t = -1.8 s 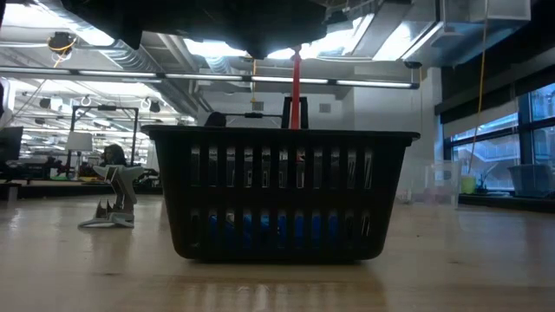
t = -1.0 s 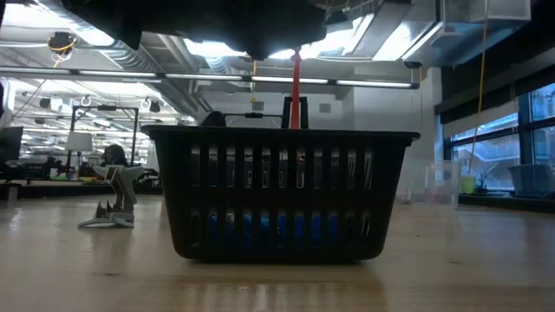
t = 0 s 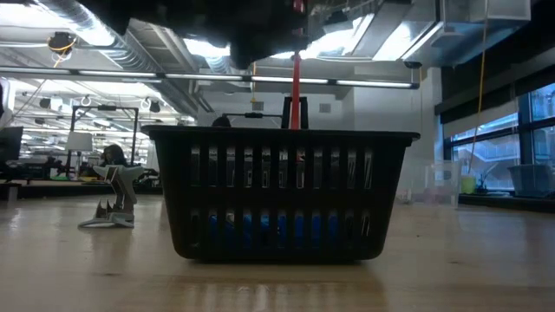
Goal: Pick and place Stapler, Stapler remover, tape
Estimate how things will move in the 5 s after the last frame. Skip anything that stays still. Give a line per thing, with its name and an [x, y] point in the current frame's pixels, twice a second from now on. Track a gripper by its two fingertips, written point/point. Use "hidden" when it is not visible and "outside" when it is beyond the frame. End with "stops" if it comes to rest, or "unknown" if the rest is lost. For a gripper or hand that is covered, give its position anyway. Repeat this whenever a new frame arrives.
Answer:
red tape roll: hidden [464, 48] [344, 56] [283, 29] [271, 8] hidden hidden hidden hidden [257, 2] [245, 28]
robot's left gripper: [307, 44]/[306, 24] [209, 13]/outside [199, 9]/outside [212, 22]/outside outside outside outside outside outside outside outside
robot's right gripper: outside [506, 72]/[500, 76] [325, 56]/[327, 57] [281, 30]/[283, 31] [262, 4]/[265, 7] outside outside outside outside outside [375, 14]/[380, 27]

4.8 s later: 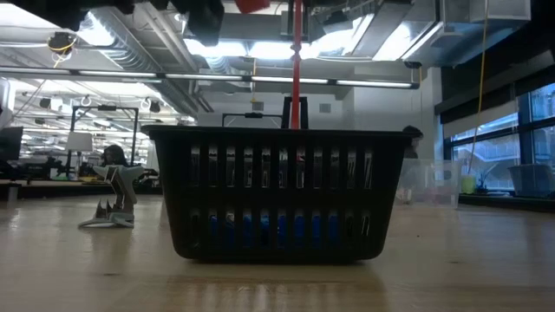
red tape roll: [252, 3] [233, 67] [222, 105] hidden hidden hidden hidden hidden hidden hidden hidden
robot's left gripper: outside [222, 105]/[222, 104] [236, 132]/[236, 131] [247, 170]/[248, 170] [219, 153]/[223, 154] [201, 91]/[205, 85] [125, 46]/[123, 17] outside outside outside outside
robot's right gripper: outside [465, 42]/[469, 47] [448, 50]/[453, 53] [447, 51]/[452, 54] [447, 51]/[453, 54] [461, 44]/[464, 49] [483, 21]/[485, 31] [478, 19]/[480, 29] [466, 23]/[470, 31] [460, 22]/[465, 30] [460, 21]/[464, 29]

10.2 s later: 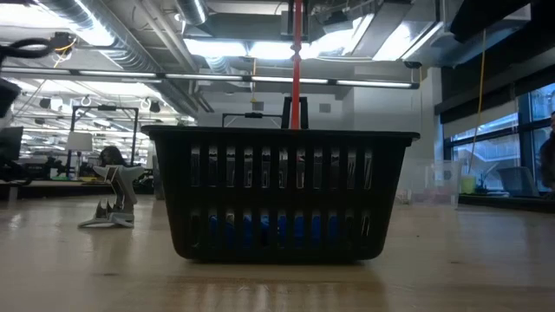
green tape roll: hidden hidden [87, 112] [175, 158] [264, 204] [317, 232] stops
robot's left gripper: outside outside [112, 102]/[112, 102] [248, 36]/[248, 36] [260, 105]/[259, 104] [259, 68]/[242, 41] [181, 63]/[164, 44] [106, 166]/[100, 163] [94, 172]/[84, 173] [56, 192]/[39, 199] [80, 176]/[59, 193]
robot's right gripper: [452, 18]/[458, 26] [451, 17]/[456, 25] [451, 17]/[456, 25] [451, 17]/[456, 25] [447, 15]/[454, 23] [447, 15]/[453, 23] [448, 27]/[454, 32] [438, 35]/[446, 39] [439, 37]/[447, 41] stops

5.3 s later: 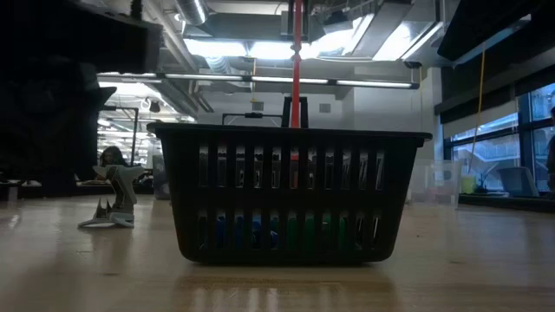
grey staple remover: [114, 198] [117, 198] [124, 114] [132, 31] [220, 27] [305, 14] [319, 12] [342, 23] [375, 41] [429, 61] [429, 97]
robot's left gripper: [90, 174]/[73, 189] [118, 166]/[105, 181] [115, 179]/[115, 180] [120, 53]/[120, 53] [225, 67]/[225, 67] [284, 31]/[284, 31] [301, 26]/[301, 26] [299, 26]/[299, 26] [255, 58]/[252, 50] [158, 87]/[142, 76] [154, 84]/[136, 71]
robot's right gripper: [440, 41]/[448, 45] [440, 41]/[448, 45] [440, 41]/[448, 45] [435, 38]/[444, 43] outside/[356, 10] outside outside outside [353, 8]/[353, 8] [433, 42]/[433, 42] [428, 77]/[428, 77]

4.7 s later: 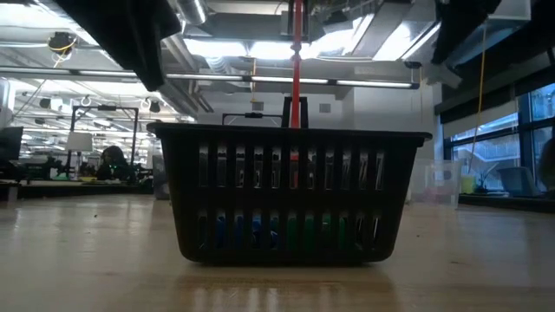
grey staple remover: [441, 68] [421, 117] hidden hidden hidden hidden hidden hidden hidden hidden hidden
robot's left gripper: [157, 84]/[139, 72] [154, 84]/[136, 71] [156, 82]/[137, 69] [162, 77]/[144, 62] [162, 77]/[144, 62] [162, 77]/[144, 61] [219, 42]/[230, 10] [219, 43]/[229, 11] [219, 43]/[229, 11] [219, 43]/[229, 11] [215, 41]/[225, 9]
robot's right gripper: [435, 51]/[435, 51] [415, 101]/[415, 101] [393, 127]/[393, 127] [394, 159]/[394, 159] [393, 158]/[398, 159] [381, 78]/[386, 86] [369, 75]/[369, 76] [415, 73]/[415, 73] [434, 72]/[434, 72] stops

